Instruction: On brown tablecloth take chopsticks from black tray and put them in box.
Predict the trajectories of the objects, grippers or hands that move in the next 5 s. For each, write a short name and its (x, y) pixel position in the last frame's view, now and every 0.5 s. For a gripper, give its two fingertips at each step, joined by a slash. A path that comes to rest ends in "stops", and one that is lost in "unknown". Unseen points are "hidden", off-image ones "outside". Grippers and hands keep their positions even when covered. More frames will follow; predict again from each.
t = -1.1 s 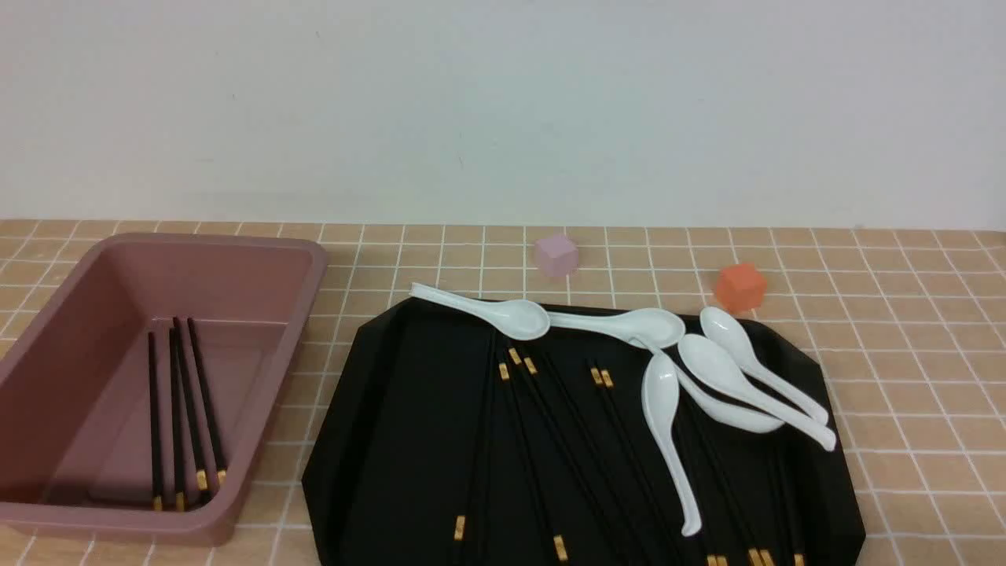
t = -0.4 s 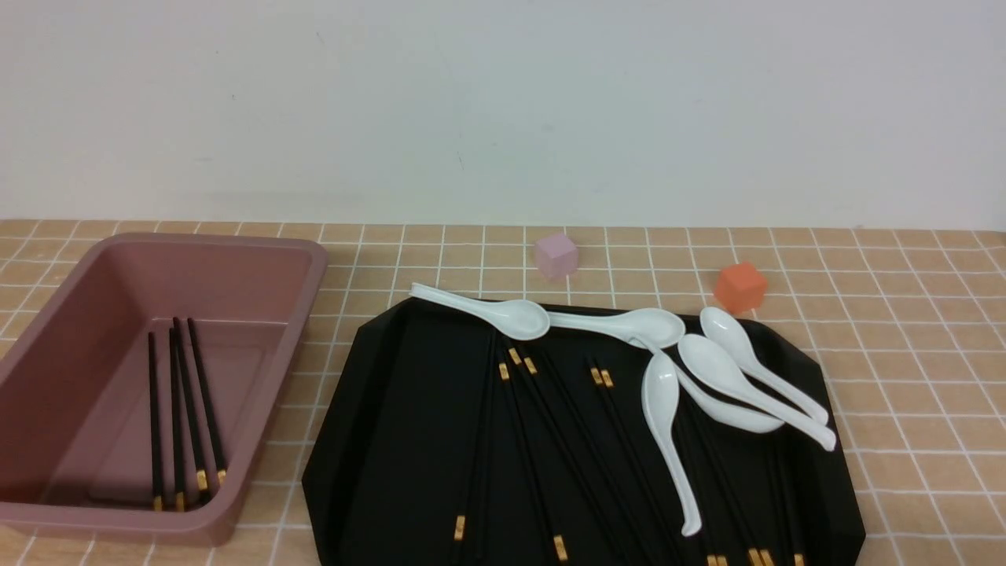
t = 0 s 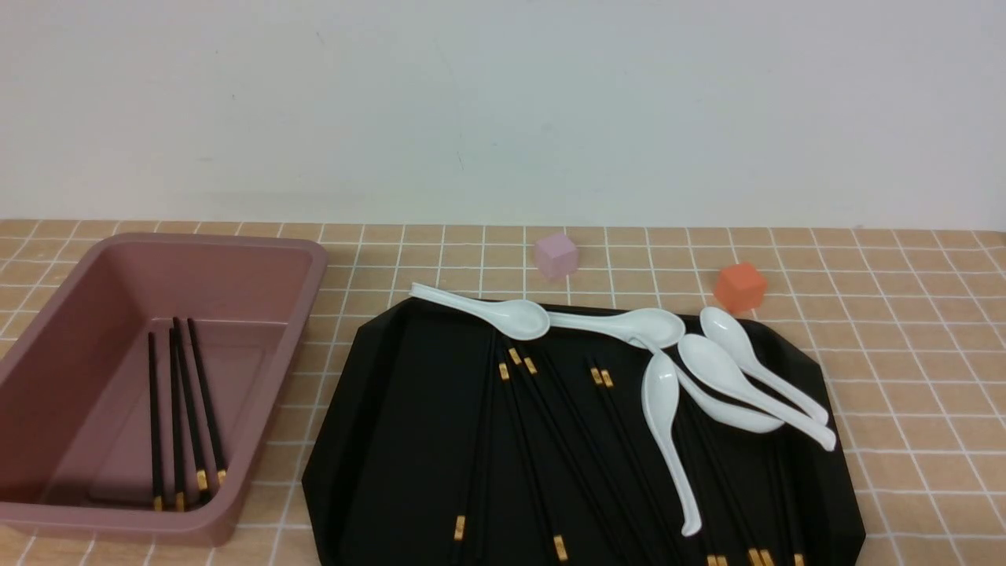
black chopstick with gold band: (475, 440) (475, 440) (475, 440) (475, 440) (475, 440) (475, 440) (475, 440) (475, 440) (475, 440) (470, 445) (440, 367)
robot's left gripper: outside outside outside (44, 525)/(32, 513) (184, 435)/(184, 435) (408, 529)/(408, 529) (461, 481)/(493, 476) (455, 488)/(509, 480) (447, 494)/(500, 489) (466, 493)/(480, 492) (447, 419)/(463, 416)

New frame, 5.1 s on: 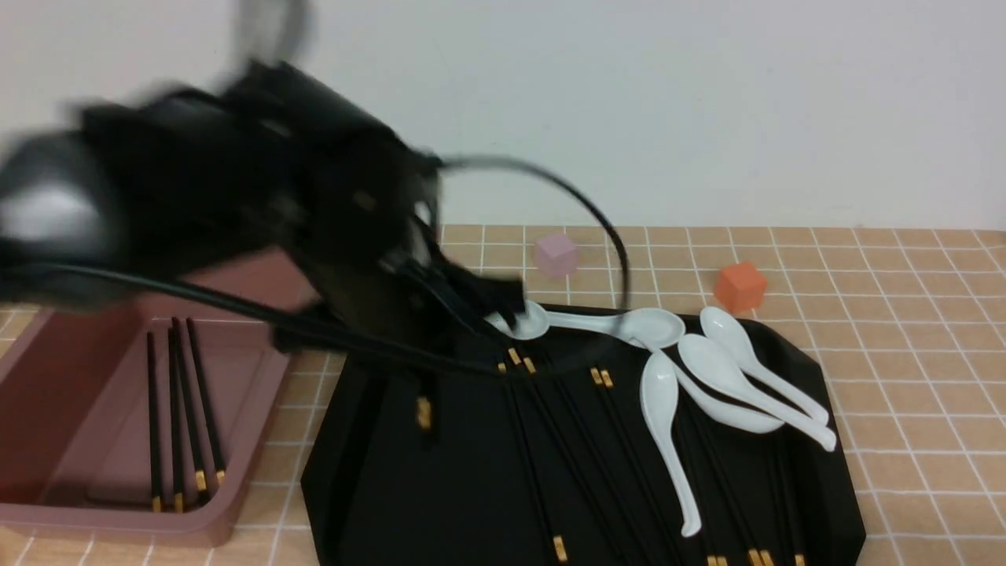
black chopstick with gold band: (429, 338) (123, 322) (143, 382) (126, 410) (107, 410) stops
robot's left gripper: (422, 363)/(438, 359) (115, 340)/(133, 335) (145, 388)/(168, 383) (88, 363)/(113, 360) (1, 412)/(1, 412) outside outside outside outside stops

